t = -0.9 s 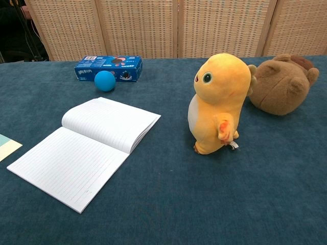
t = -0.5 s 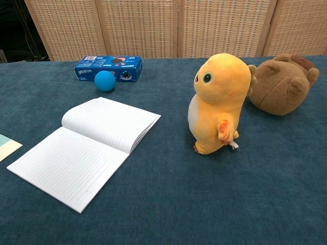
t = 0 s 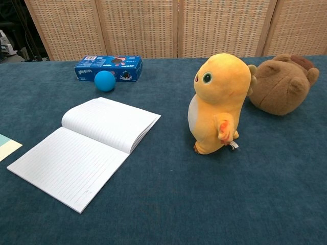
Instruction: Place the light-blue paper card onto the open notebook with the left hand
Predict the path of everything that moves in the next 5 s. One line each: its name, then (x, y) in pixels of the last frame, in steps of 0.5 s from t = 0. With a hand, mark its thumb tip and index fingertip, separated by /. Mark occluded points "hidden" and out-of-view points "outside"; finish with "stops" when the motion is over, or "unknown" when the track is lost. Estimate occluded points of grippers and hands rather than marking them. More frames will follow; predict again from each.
light-blue paper card: (5, 146) (5, 146) (5, 146) (5, 146) (2, 146) (2, 133) (21, 119) (72, 137) (81, 145) (84, 145) (84, 145)
left robot hand: outside outside outside (0, 157)/(7, 132) (0, 158)/(0, 132) (0, 147)/(0, 120) (12, 137)/(39, 108) (66, 154)/(88, 126) (77, 162)/(96, 135) (82, 161)/(107, 120) (66, 138)/(103, 120)

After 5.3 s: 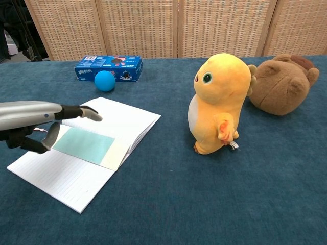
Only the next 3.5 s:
light-blue paper card: (84, 145) (84, 145) (84, 146) (82, 148) (80, 151) (83, 152) (87, 153) (88, 154)
left robot hand: (57, 124)/(101, 120) (55, 135)/(99, 132) (61, 144)/(102, 142) (61, 150)/(101, 147) (58, 156)/(98, 152) (64, 156)/(104, 152) (67, 157)/(106, 153) (62, 148)/(103, 145)

